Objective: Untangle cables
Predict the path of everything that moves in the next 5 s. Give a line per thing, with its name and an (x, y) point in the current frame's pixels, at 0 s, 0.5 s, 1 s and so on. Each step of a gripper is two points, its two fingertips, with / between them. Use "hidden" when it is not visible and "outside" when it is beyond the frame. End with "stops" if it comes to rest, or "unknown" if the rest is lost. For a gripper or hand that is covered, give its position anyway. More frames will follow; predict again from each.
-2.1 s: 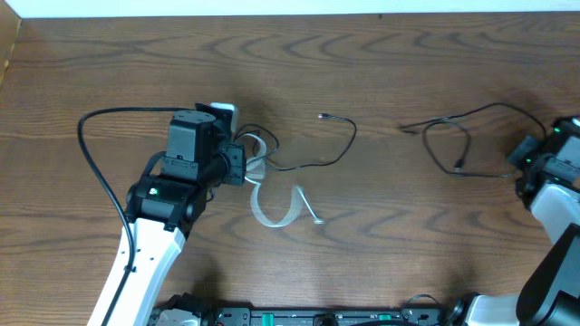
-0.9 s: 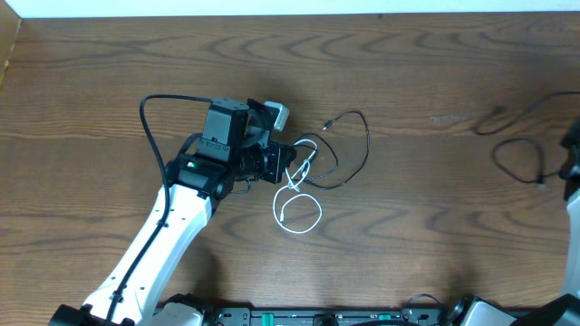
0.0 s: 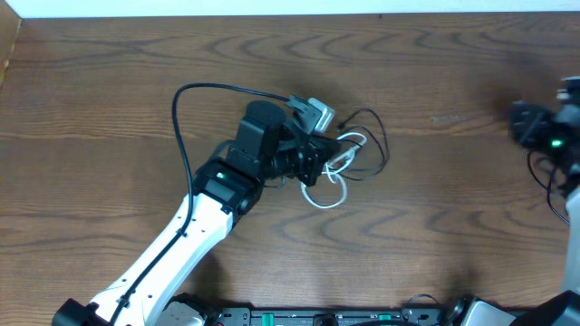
white cable: (335, 168) (338, 175) (338, 176) (336, 177) (340, 175) (348, 172) (344, 176) (343, 176) (343, 176) (343, 176) (339, 178)
black cable: (365, 147) (365, 149) (365, 149) (365, 149) (370, 151) (379, 154) (375, 154) (372, 153) stops
robot's left gripper: (339, 144)/(340, 145) (334, 149)/(336, 150) (334, 150)/(335, 151) (334, 151)/(335, 151) (330, 150)/(337, 156) (322, 157)/(331, 163) (311, 153)/(331, 165) (309, 158)/(332, 171) stops
robot's right gripper: (501, 112)/(514, 117) (386, 142)/(400, 132) (360, 154)/(371, 142) (365, 159)/(365, 159) (376, 149)/(376, 149) (387, 141)/(387, 141) (364, 92)/(364, 92) (375, 123)/(379, 122) (366, 144)/(371, 143) (360, 146)/(366, 144) (356, 146)/(356, 146)

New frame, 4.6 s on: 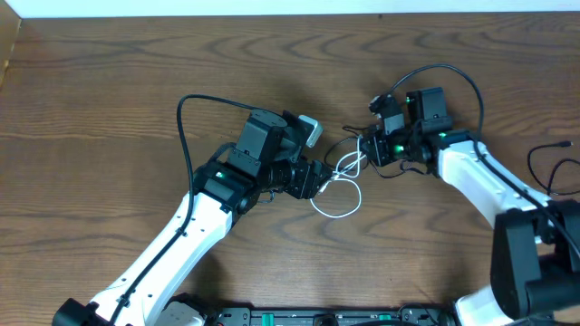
white cable: (343, 176) (338, 178) (329, 179) (325, 179) (325, 177) (326, 173) (330, 173) (333, 175) stops
black cable: (372, 152) (369, 151) (364, 147) (360, 141) (357, 138) (355, 135) (355, 131) (367, 120) (397, 122) (411, 140) (409, 139)
robot's left gripper: (308, 160)/(331, 173) (308, 160)/(331, 173) (307, 159)/(332, 173) (307, 158)/(333, 173) (307, 165)/(332, 178) (295, 148)/(311, 155) (300, 146)/(318, 153) (302, 151)/(314, 157) (294, 158)/(314, 166) stops
robot's right gripper: (358, 145)/(362, 143) (353, 147)/(353, 147) (338, 128)/(338, 128) (336, 117)/(336, 117) (334, 105)/(334, 105) (334, 105)/(334, 105) (332, 102)/(332, 102) (359, 68)/(359, 68) (454, 100)/(454, 100) (459, 117)/(473, 124) (389, 118)/(409, 117)

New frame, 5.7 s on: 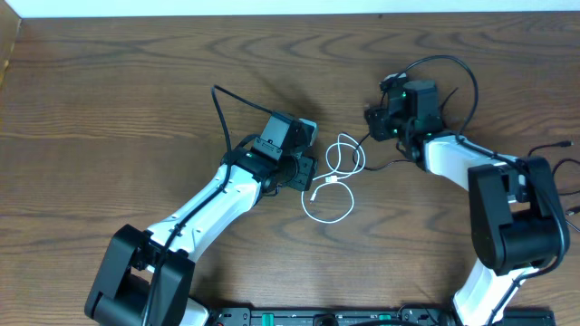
white cable: (335, 176) (335, 176) (336, 155) (328, 169) stops
black cable: (406, 139) (397, 137) (383, 96) (379, 89) (405, 105) (438, 147) (491, 150) (524, 163) (532, 166) stops
robot's left gripper: (296, 162)/(316, 170) (296, 162)/(316, 170) (296, 162)/(316, 170) (296, 162)/(316, 170) (295, 165)/(314, 173) (295, 165)/(314, 173) (295, 165)/(314, 173) (295, 165)/(314, 173) (295, 165)/(314, 173) (293, 164)/(316, 174) (302, 161)/(330, 172)
robot's right gripper: (367, 113)/(386, 109) (356, 116)/(356, 116) (349, 68)/(349, 68) (385, 45)/(385, 45) (426, 17)/(426, 17) (474, 80)/(474, 80) outside outside outside (533, 100)/(561, 128) (448, 111)/(479, 132)

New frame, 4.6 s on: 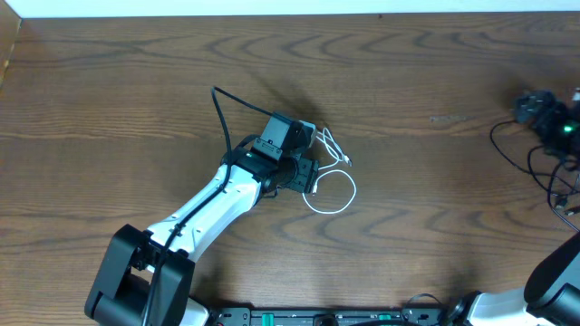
white cable: (330, 169) (330, 169) (330, 169) (326, 167) (329, 164) (332, 165) (335, 166) (335, 170) (335, 172) (337, 171) (341, 168)
robot's left gripper: (293, 164)/(316, 173) (308, 158)/(335, 170) (317, 140)/(342, 147) (332, 147)/(334, 147) (338, 153)/(339, 154) (342, 158)/(343, 159) (347, 163)/(348, 164) (345, 166)/(347, 167) (345, 169)/(346, 170) (351, 170)/(352, 171) (354, 173)/(355, 174)
robot's right gripper: (514, 101)/(542, 128) (434, 115)/(466, 134) (399, 128)/(431, 138) (399, 130)/(430, 139) (376, 139)/(405, 141) (342, 150)/(368, 143) (353, 133)/(353, 133) (362, 142)/(367, 141) (341, 141)/(346, 140) (329, 151)/(338, 145) (348, 137)/(358, 132)

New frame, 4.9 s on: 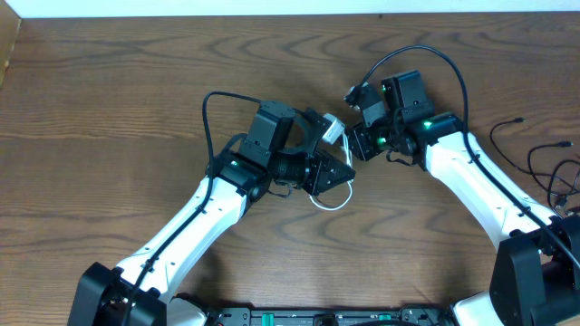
white cable: (338, 170) (355, 159) (358, 150) (357, 147) (351, 154) (346, 160) (344, 159) (346, 147) (389, 129) (474, 138) (528, 144)
robot's left gripper: (354, 174)/(355, 174) (353, 176)/(354, 176) (329, 186)/(330, 187) (311, 173)/(333, 183) (328, 162)/(345, 173) (339, 167)/(340, 168) (332, 158)/(333, 159) (294, 161)/(295, 162) (290, 161)/(291, 162) (278, 162)/(297, 168) (275, 164)/(294, 170)
robot's right gripper: (341, 139)/(353, 134) (382, 137)/(382, 137) (406, 136)/(406, 136) (368, 150)/(368, 150) (359, 153)/(359, 153) (359, 153)/(359, 153) (381, 156)/(381, 156) (414, 148)/(414, 148) (452, 98)/(452, 98) (553, 65)/(553, 65) outside

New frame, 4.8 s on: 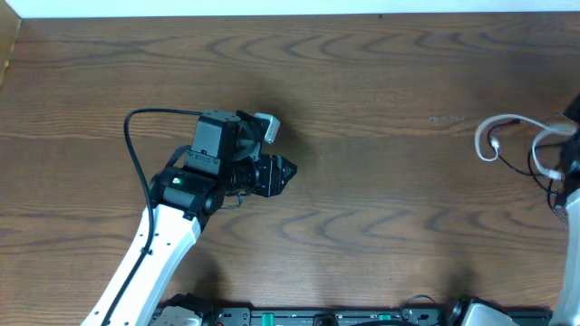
white cable: (526, 143) (531, 146) (537, 150) stops
robot's left gripper: (277, 162)/(296, 168) (274, 164)/(294, 170) (271, 165)/(291, 170) (246, 157)/(268, 161) (220, 168)/(245, 167) (198, 206)/(238, 200) (190, 207)/(235, 204) (174, 210)/(221, 207) stops
robot's right gripper: outside outside (564, 96)/outside (468, 82)/(491, 87) (403, 126)/(434, 124) (400, 167)/(443, 165) (412, 169)/(460, 164) (420, 184)/(469, 178) (424, 198)/(474, 193) (432, 190)/(486, 185) (436, 184)/(493, 177)

